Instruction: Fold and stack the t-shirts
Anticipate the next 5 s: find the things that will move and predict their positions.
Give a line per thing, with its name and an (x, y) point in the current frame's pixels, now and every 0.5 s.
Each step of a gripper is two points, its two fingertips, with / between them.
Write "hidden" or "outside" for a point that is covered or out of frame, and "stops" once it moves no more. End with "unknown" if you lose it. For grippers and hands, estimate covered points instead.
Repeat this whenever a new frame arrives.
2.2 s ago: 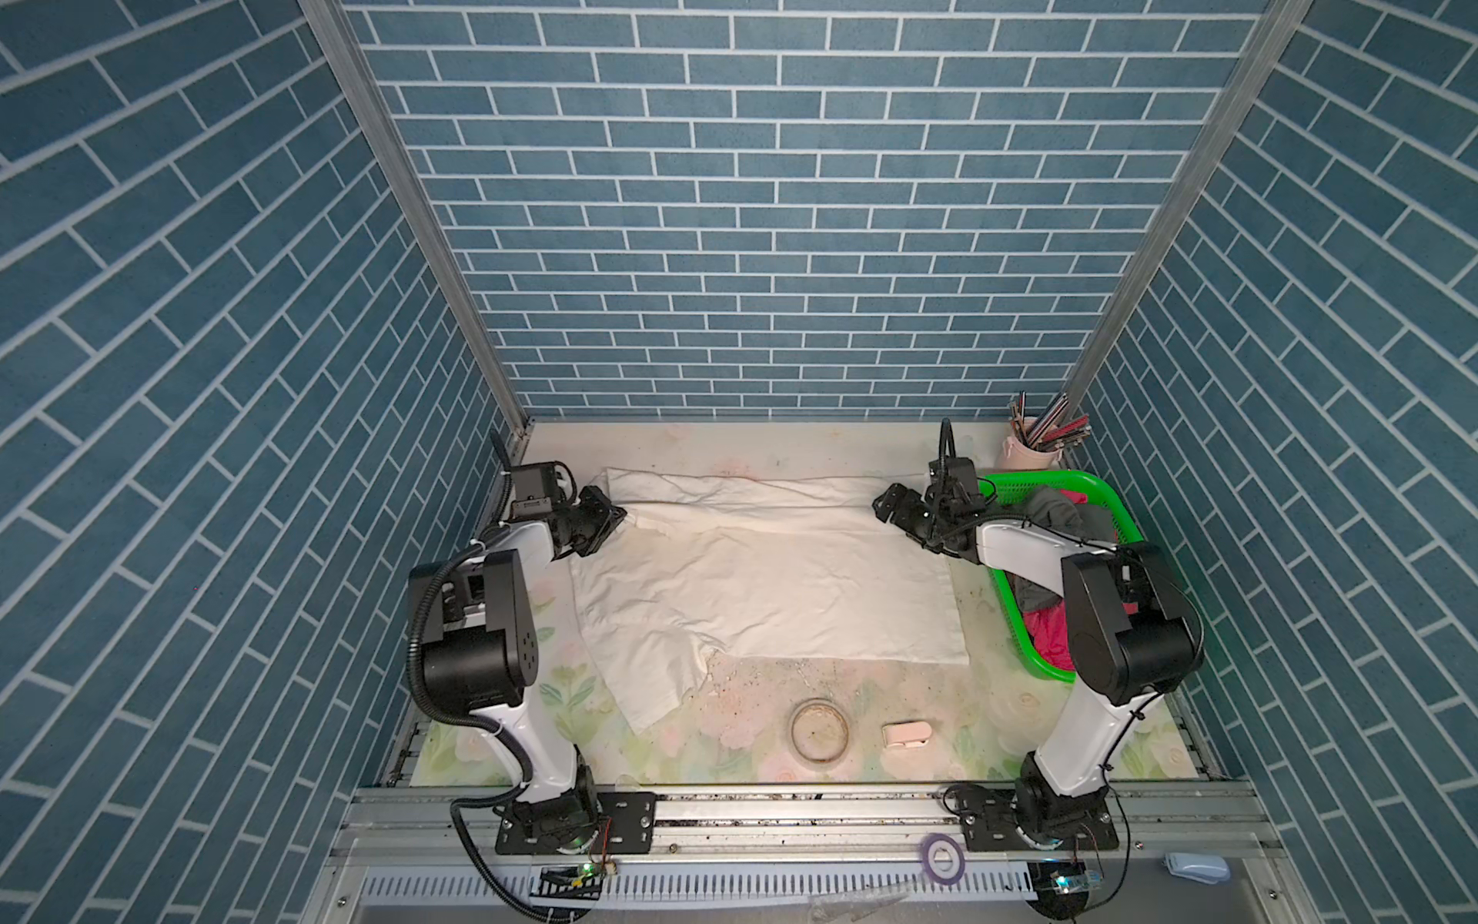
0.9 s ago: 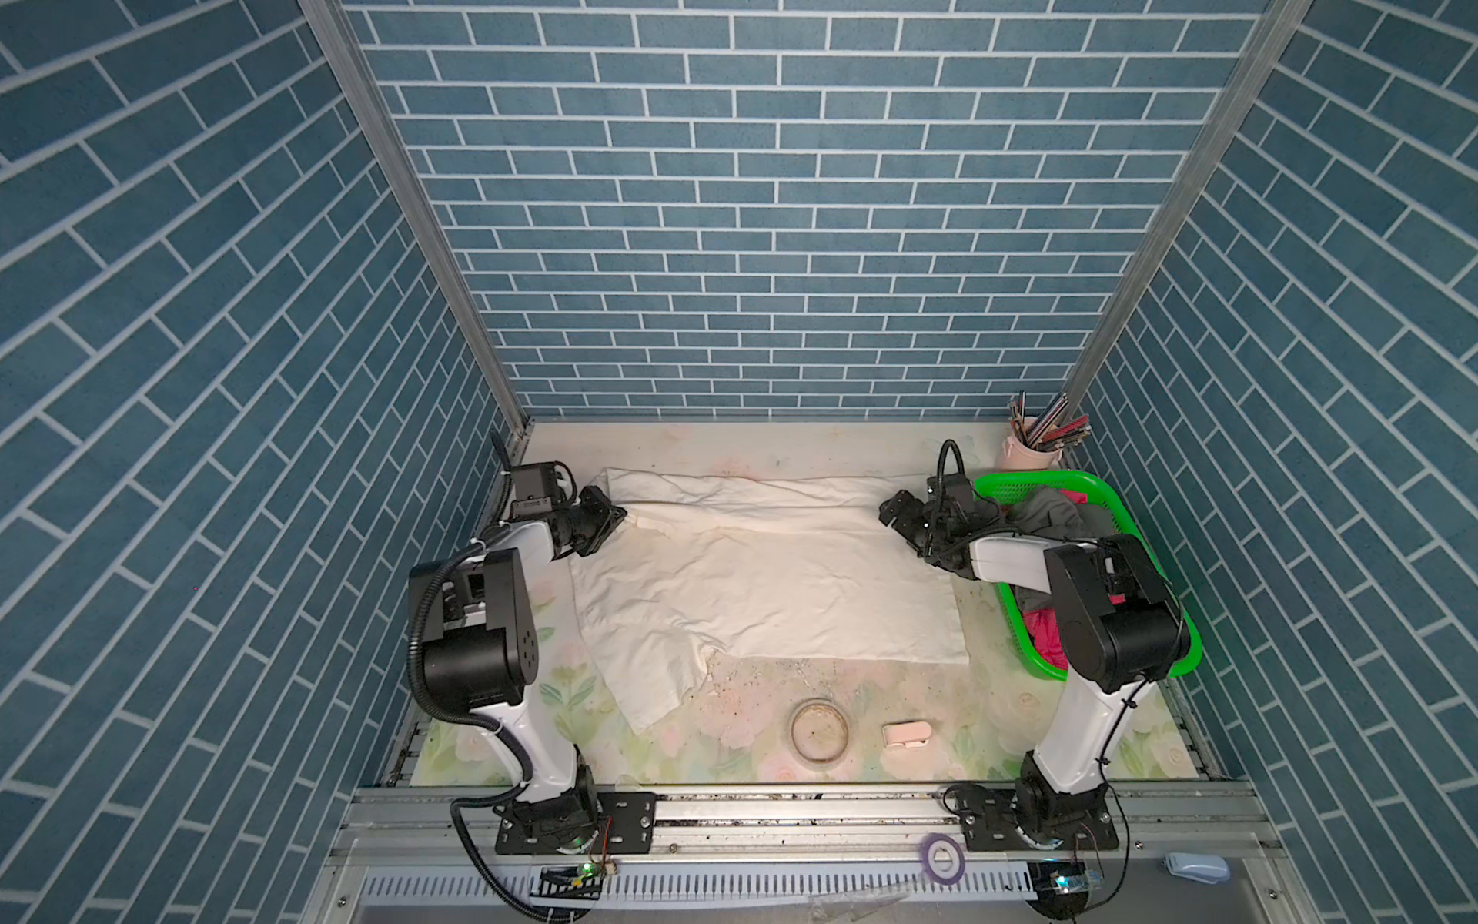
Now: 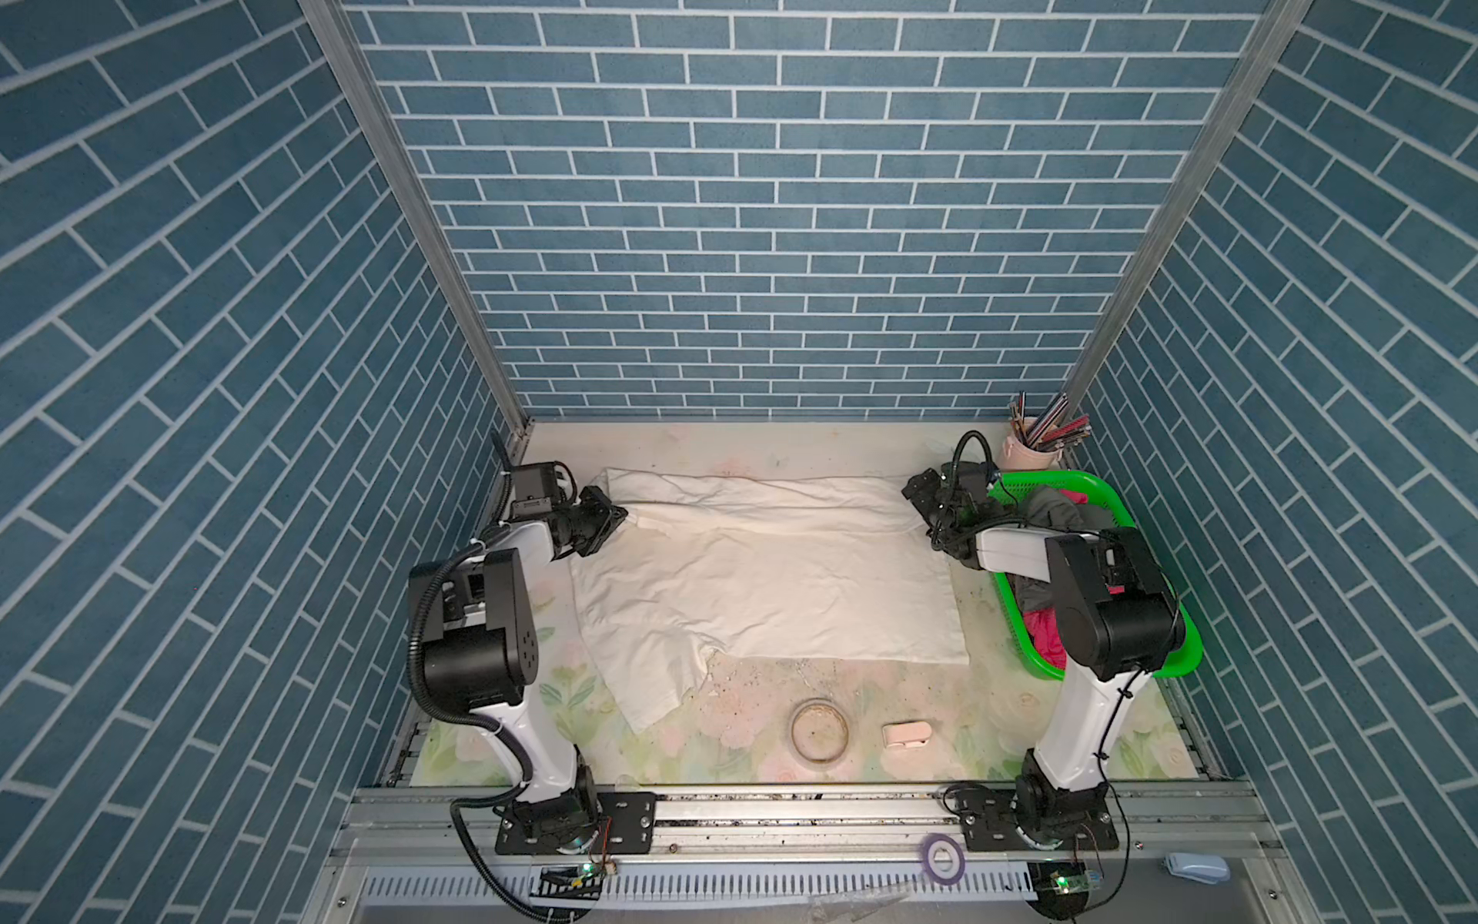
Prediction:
robot's left gripper: (626, 512)/(626, 511) (626, 512)/(627, 511) (626, 512)/(627, 511) (632, 519)/(635, 516) (595, 507)/(618, 472) (648, 493)/(667, 460) (635, 505)/(652, 471) stops
robot's right gripper: (912, 478)/(935, 510) (908, 442)/(939, 474) (830, 445)/(871, 464) (734, 524)/(772, 539) (690, 526)/(724, 543) (679, 523)/(706, 541) (676, 523)/(694, 536) (688, 525)/(689, 525) (694, 527)/(694, 527) (698, 539)/(728, 547) (688, 561)/(717, 564)

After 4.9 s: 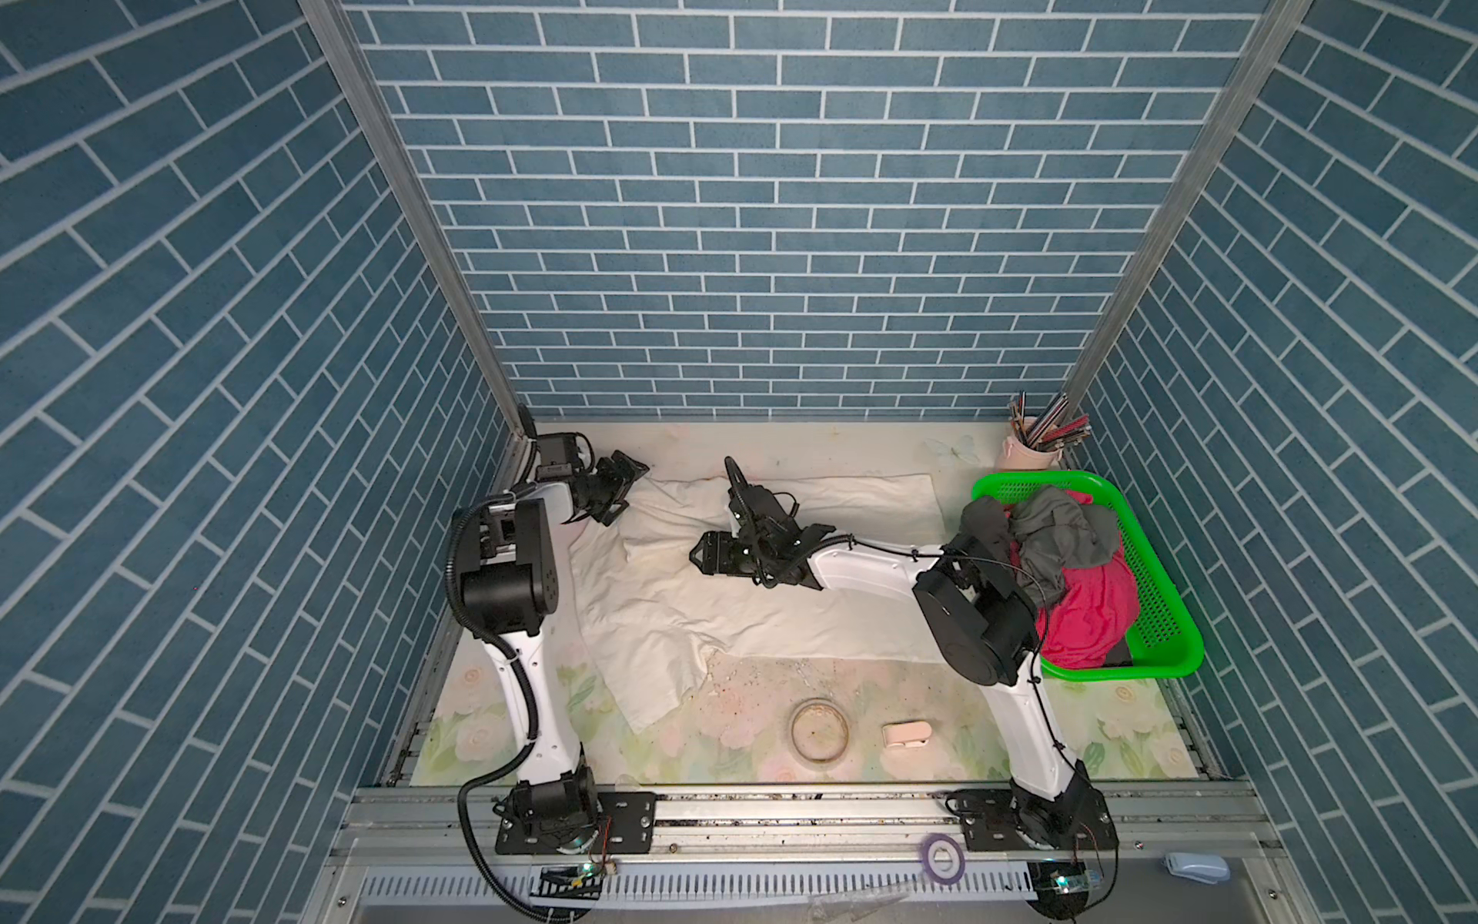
robot's left gripper: (627, 500)/(646, 467) (624, 491)/(642, 459) (623, 490)/(642, 459) (623, 490)/(642, 459) (608, 492)/(627, 460) (601, 541)/(626, 508) (617, 564)/(634, 542) (634, 552)/(635, 551) (631, 542)/(631, 541) (600, 571)/(618, 545) (652, 486)/(677, 455)
robot's right gripper: (689, 558)/(718, 562) (682, 548)/(705, 553) (698, 554)/(699, 554) (694, 546)/(710, 549) (759, 507)/(797, 514) (792, 530)/(831, 537) (807, 526)/(846, 534) (818, 514)/(856, 524) (827, 506)/(865, 519) (828, 511)/(866, 523) (824, 478)/(858, 491)

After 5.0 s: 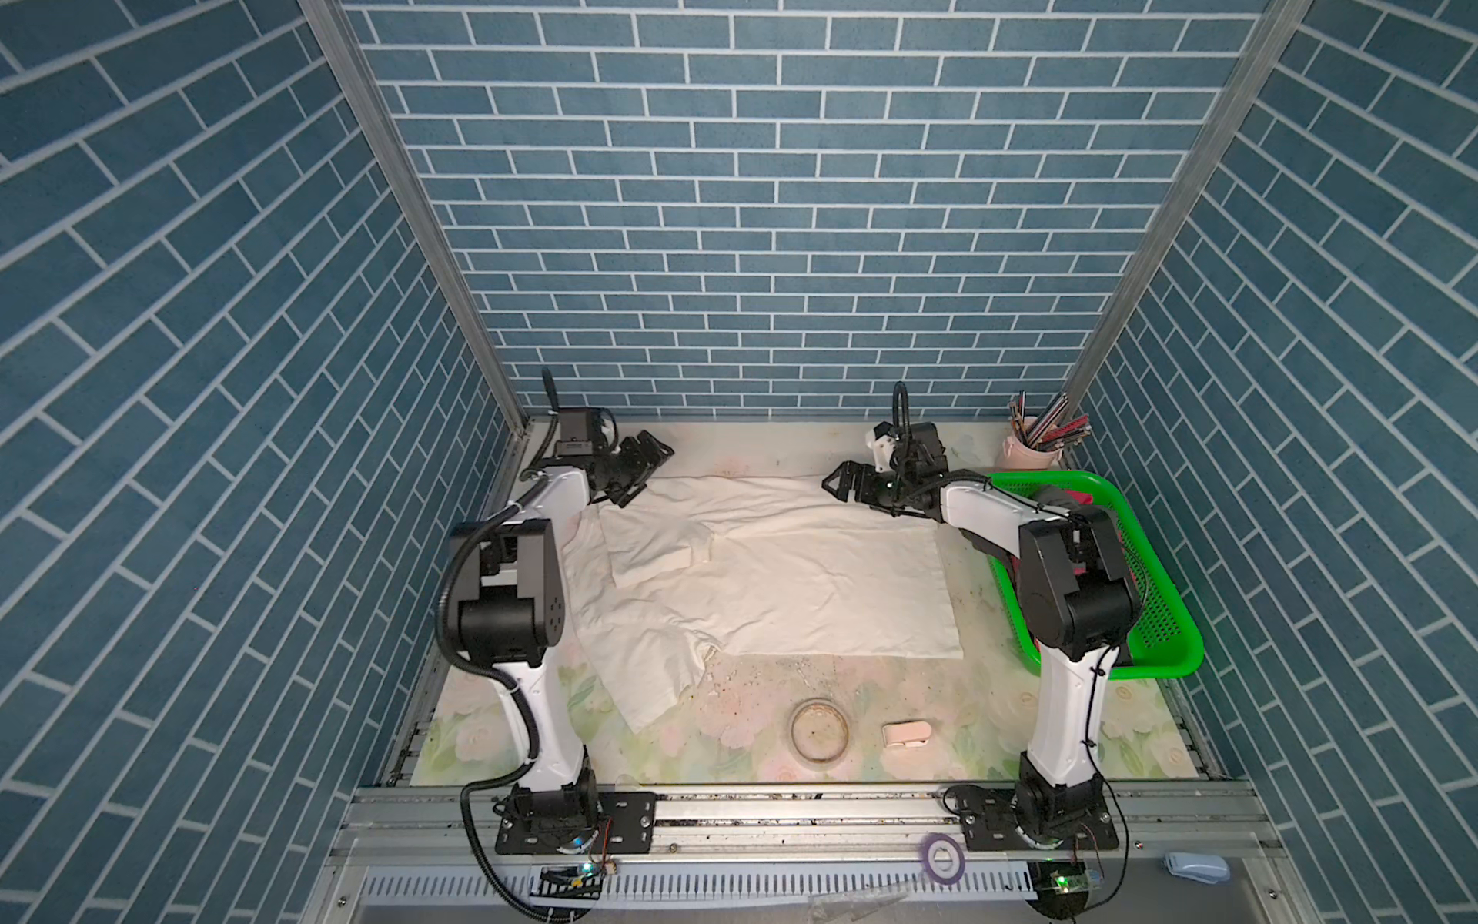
white t-shirt: (748, 577) (748, 577) (747, 564) (746, 553) stops
robot's left gripper: (647, 481)/(672, 451) (629, 495)/(652, 464) (612, 476)/(634, 445) (614, 463)/(637, 434) (607, 461)/(636, 430) (636, 563)/(672, 538) (628, 606)/(666, 577) (616, 654)/(652, 616) (661, 704)/(683, 659) (672, 690)/(678, 657) (664, 673)/(665, 669)
robot's right gripper: (824, 482)/(859, 495) (827, 474)/(858, 490) (849, 459)/(879, 477) (853, 444)/(884, 461) (855, 460)/(897, 472) (913, 622)/(957, 641) (923, 630)/(935, 638) (918, 589)/(918, 589) (910, 589)/(910, 589) (907, 584)/(907, 584) (908, 575)/(908, 575)

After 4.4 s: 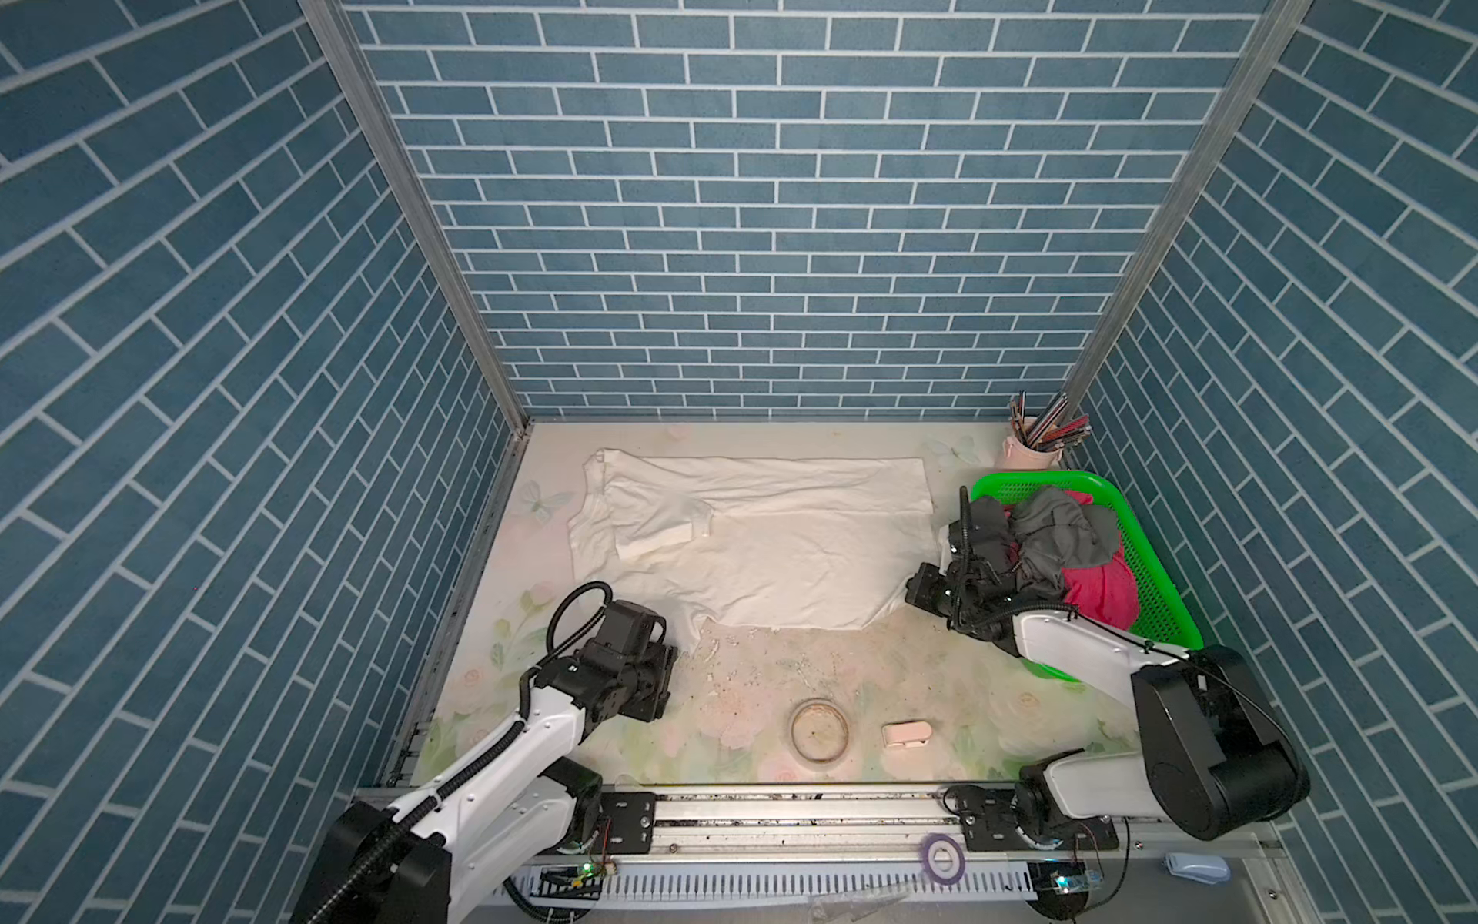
white t-shirt: (744, 547) (744, 546) (744, 545) (745, 540) (747, 531) (749, 523) stops
robot's left gripper: (670, 693)/(677, 659) (665, 675)/(666, 666) (647, 665)/(647, 665) (622, 624)/(622, 624) (616, 583)/(616, 583) (625, 542)/(625, 542) (640, 513)/(640, 513) (647, 504)/(648, 504) (649, 484)/(650, 484) (639, 500)/(639, 499) (629, 490)/(657, 477)
robot's right gripper: (907, 584)/(907, 584) (908, 576)/(908, 576) (910, 572)/(910, 572) (919, 568)/(919, 568) (923, 556)/(923, 556) (925, 546)/(925, 546) (914, 529)/(914, 529) (911, 521)/(911, 521) (920, 523)/(920, 523) (917, 512)/(918, 512) (907, 506)/(918, 509)

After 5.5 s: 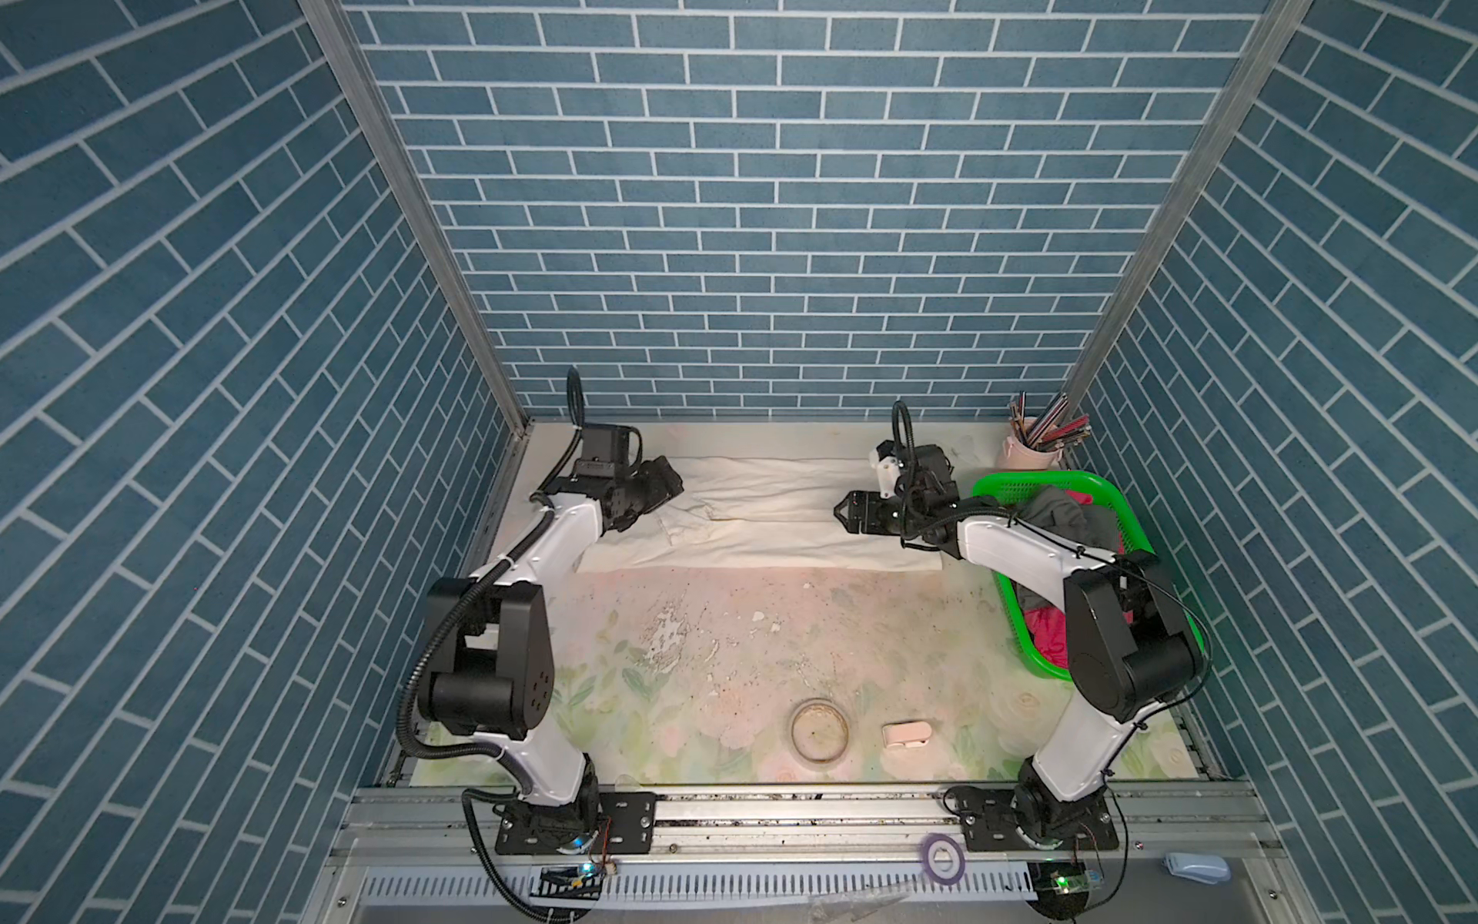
robot's left gripper: (644, 506)/(679, 480) (611, 563)/(635, 528) (593, 553)/(612, 514) (603, 533)/(616, 494) (612, 546)/(624, 507) (611, 544)/(624, 506) (600, 541)/(617, 504) (623, 511)/(654, 481) (612, 584)/(643, 548) (592, 586)/(618, 549) (579, 583)/(601, 553)
robot's right gripper: (834, 510)/(868, 514) (717, 535)/(754, 518) (666, 525)/(693, 503) (650, 545)/(670, 525) (669, 539)/(674, 534) (688, 494)/(693, 491) (704, 485)/(734, 476) (808, 479)/(858, 471) (898, 567)/(950, 572) (903, 562)/(937, 571) (915, 571)/(919, 573)

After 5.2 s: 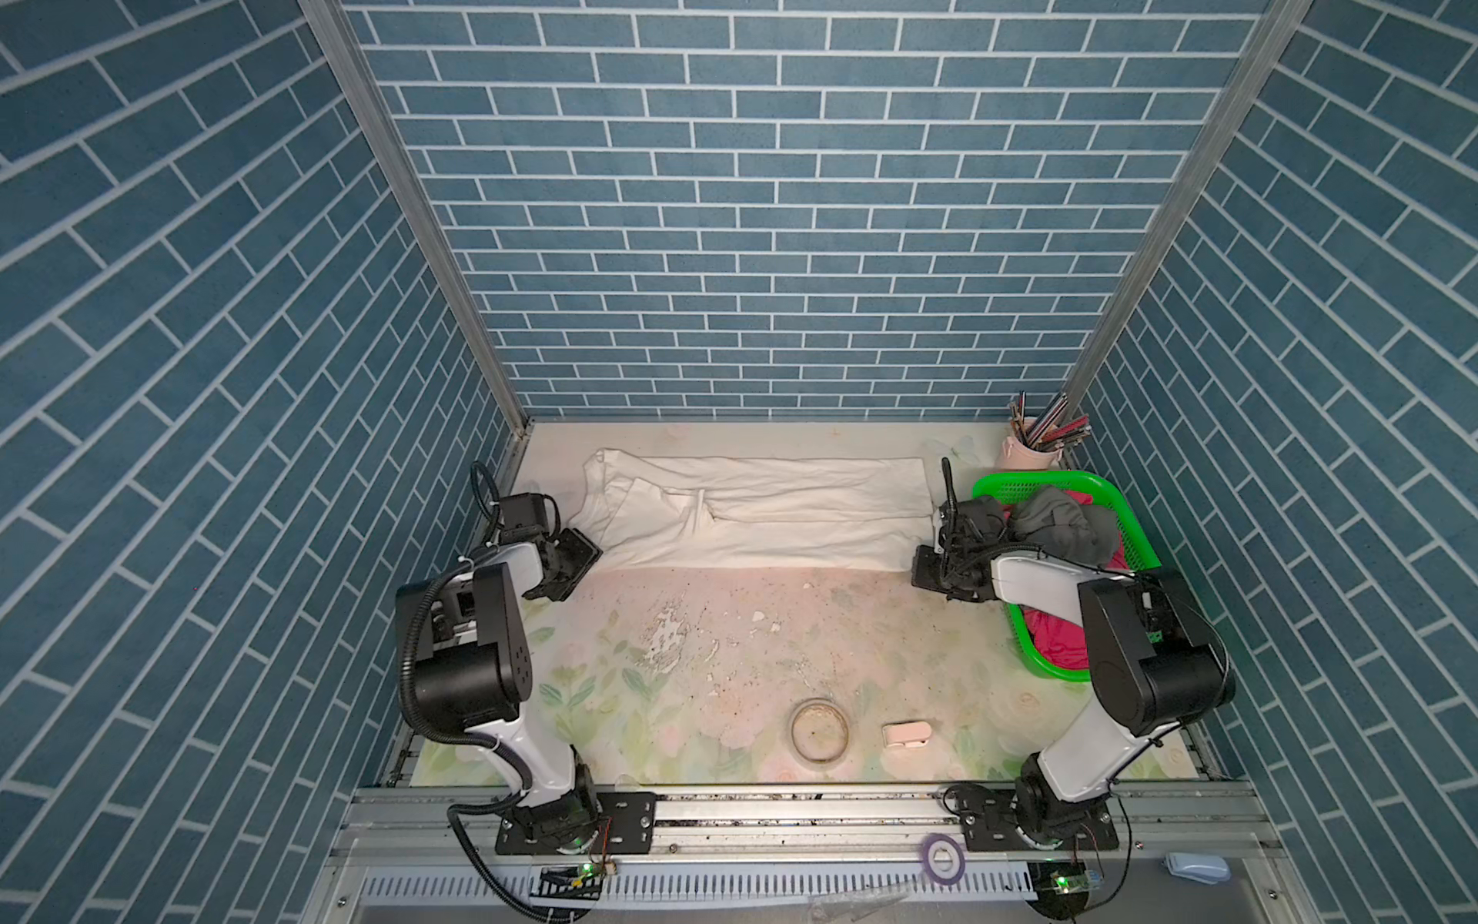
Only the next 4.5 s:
white t-shirt: (753, 513) (755, 513) (753, 515) (760, 520) (760, 520) (760, 520) (759, 526) (758, 536) (755, 553) (755, 554)
robot's left gripper: (580, 577)/(599, 551) (587, 551)/(587, 550) (581, 504)/(581, 503) (608, 453)/(609, 453) (557, 490)/(586, 458) (627, 566)/(654, 533) (679, 592)/(704, 561) (675, 589)/(699, 556) (659, 534)/(682, 501) (632, 540)/(656, 507)
robot's right gripper: (916, 571)/(919, 572) (920, 571)/(920, 571) (885, 624)/(885, 624) (819, 645)/(839, 643) (840, 511)/(885, 507) (845, 526)/(882, 516) (864, 517)/(883, 511) (880, 549)/(880, 549) (842, 595)/(865, 594) (783, 484)/(816, 477)

